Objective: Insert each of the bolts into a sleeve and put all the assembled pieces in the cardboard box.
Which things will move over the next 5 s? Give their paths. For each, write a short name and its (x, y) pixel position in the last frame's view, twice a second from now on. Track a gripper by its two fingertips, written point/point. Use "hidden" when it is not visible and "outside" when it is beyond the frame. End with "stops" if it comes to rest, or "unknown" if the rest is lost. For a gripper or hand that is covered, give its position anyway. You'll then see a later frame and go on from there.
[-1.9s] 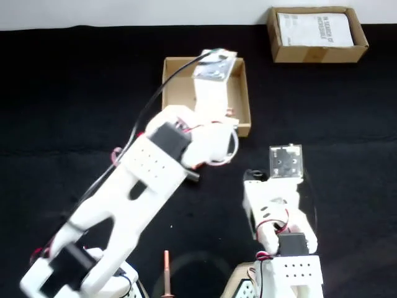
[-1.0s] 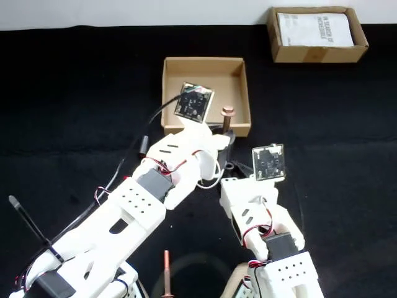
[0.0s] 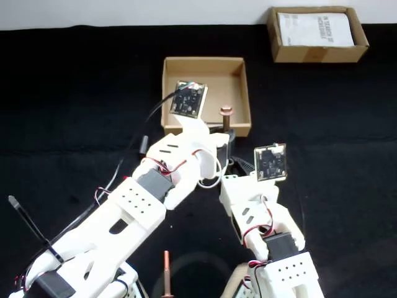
copper bolt: (226, 133) (228, 141) (228, 145) (228, 145) (234, 139) (246, 120) (258, 113) (264, 121) hidden hidden hidden
black sleeve: (230, 168) (231, 167) (230, 167) (230, 167) (234, 161) (245, 143) (258, 123) (265, 117) hidden hidden hidden
left gripper: (221, 127)/(233, 130) (224, 136)/(235, 138) (224, 140)/(236, 143) (214, 148)/(242, 159) (208, 160)/(242, 179) (196, 162)/(230, 179) (185, 162)/(220, 175) (170, 152)/(203, 160) (123, 135)/(154, 129) (97, 151)/(129, 139) (83, 171)/(116, 158)
right gripper: (224, 165)/(234, 158) (224, 163)/(237, 157) (224, 162)/(237, 156) (223, 162)/(235, 156) (225, 151)/(239, 148) (236, 131)/(252, 129) (249, 109)/(266, 108) (256, 103)/(274, 102) (246, 63)/(263, 63) (228, 86)/(238, 81) (209, 124)/(215, 113)

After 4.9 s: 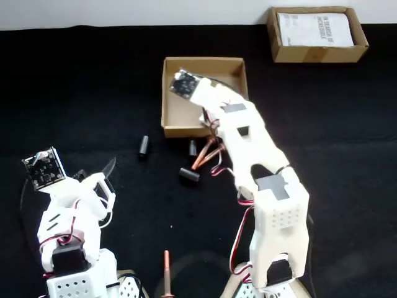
copper bolt: (167, 276) (167, 276) (167, 276) (167, 276) (167, 276) (167, 276) (167, 276) (167, 276) (168, 274) (170, 269) (174, 194)
left gripper: (82, 170)/(115, 157) (85, 175)/(117, 163) (88, 180)/(119, 168) (86, 186)/(116, 173) (68, 193)/(91, 178) (52, 200)/(66, 185) stops
right gripper: (212, 119)/(217, 108) (196, 143)/(206, 134) (180, 167)/(194, 159) (172, 214)/(189, 207) (173, 260)/(190, 255) (169, 282)/(188, 280) (161, 278)/(180, 275) (157, 275)/(175, 272) (161, 270)/(173, 267) (161, 264)/(172, 259) (168, 187)/(179, 185)

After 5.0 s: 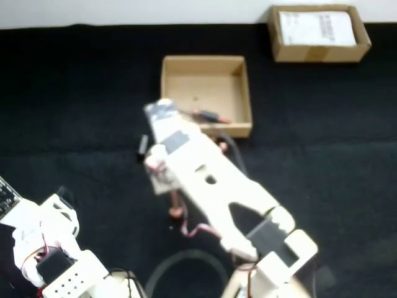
copper bolt: (174, 194) (177, 188) (178, 188) (178, 188) (178, 188) (178, 188) (178, 188) (178, 188) (179, 187) (181, 184) (183, 181)
left gripper: (50, 200)/(63, 186) (51, 200)/(65, 186) (78, 176)/(107, 166) (129, 180)/(158, 183) (144, 164)/(164, 175) (160, 149)/(169, 167) (165, 137)/(170, 158) (159, 142)/(168, 156) (172, 185)/(189, 185) (176, 185)/(190, 184) (179, 185)/(191, 183)
right gripper: (168, 187)/(179, 185) (171, 183)/(182, 179) (223, 146)/(242, 144) (298, 189)/(315, 188) (297, 198)/(312, 195) (296, 207)/(308, 202) (296, 212)/(306, 207) (296, 212)/(306, 207) (295, 212)/(305, 206) (292, 209)/(302, 203) (288, 206)/(298, 200)

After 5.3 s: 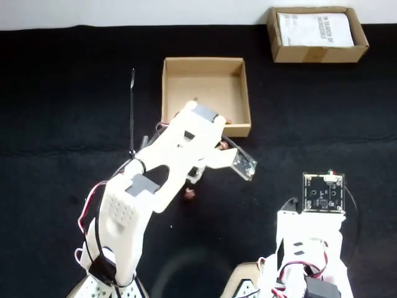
copper bolt: (185, 179) hidden hidden hidden (107, 127) (43, 149) (42, 184) (48, 194) (54, 199) (57, 181) (86, 157)
black sleeve: hidden hidden hidden (191, 173) (191, 173) (191, 173) hidden hidden hidden hidden (230, 136)
copper bolt: hidden hidden hidden (204, 151) (204, 151) hidden hidden hidden hidden (204, 157) (198, 157)
left gripper: (182, 185)/(192, 183) (178, 165)/(188, 165) (174, 145)/(184, 147) (156, 121)/(166, 125) (104, 115)/(115, 117) (35, 135)/(47, 135) (36, 179)/(48, 175) (42, 190)/(53, 186) (48, 194)/(60, 189) (51, 177)/(62, 173) (80, 151)/(93, 149)
right gripper: (286, 204)/(296, 198) (270, 193)/(281, 188) (254, 181)/(266, 177) (239, 164)/(254, 161) (216, 171)/(232, 161) (198, 179)/(208, 164) (191, 180)/(200, 164) (191, 178)/(198, 165) (195, 164)/(201, 153) (206, 135)/(214, 124) (218, 138)/(231, 127)

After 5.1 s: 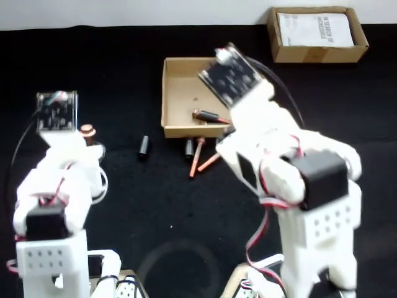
copper bolt: (92, 152) (128, 145) (163, 145) (190, 141) (217, 138) (228, 140) (228, 145) (227, 150) (227, 151) (232, 163) (241, 168)
black sleeve: (230, 136) (239, 170) (239, 177) (235, 174) (232, 171) (230, 170) (230, 170) (230, 171) (230, 171) (235, 169) (242, 164)
left gripper: (86, 145)/(99, 144) (123, 137)/(136, 137) (158, 135)/(171, 137) (185, 131)/(198, 134) (212, 127)/(225, 130) (223, 129)/(236, 132) (223, 134)/(235, 137) (222, 140)/(235, 142) (222, 141)/(236, 143) (212, 155)/(234, 168) (189, 168)/(215, 188)
right gripper: (220, 139)/(234, 128) (228, 171)/(245, 162) (227, 176)/(245, 168) (225, 173)/(241, 164) (222, 170)/(236, 161) (222, 169)/(235, 160) (222, 169)/(235, 160) (222, 169)/(236, 160) (222, 169)/(236, 160) (225, 165)/(241, 158) (232, 153)/(250, 150)

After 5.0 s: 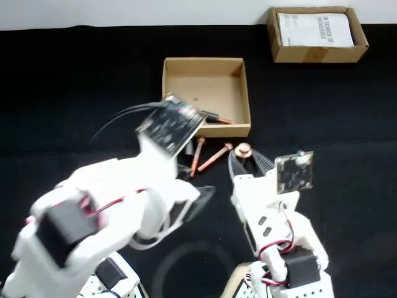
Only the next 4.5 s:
copper bolt: (241, 168) (235, 117) hidden hidden hidden hidden (229, 90) (228, 90) stops
black sleeve: (242, 164) (235, 112) hidden hidden hidden hidden (227, 88) (226, 88) stops
left gripper: (189, 168)/(215, 188) (139, 170)/(150, 171) (118, 171)/(126, 168) (106, 171)/(114, 168) (108, 178)/(115, 175) stops
right gripper: (232, 153)/(250, 150) (226, 104)/(243, 101) (223, 95)/(238, 91) (221, 97)/(233, 89) (218, 98)/(234, 88) (190, 107)/(208, 97) (172, 139)/(190, 133) (176, 143)/(192, 138) (180, 147)/(194, 143) (183, 150)/(196, 147)

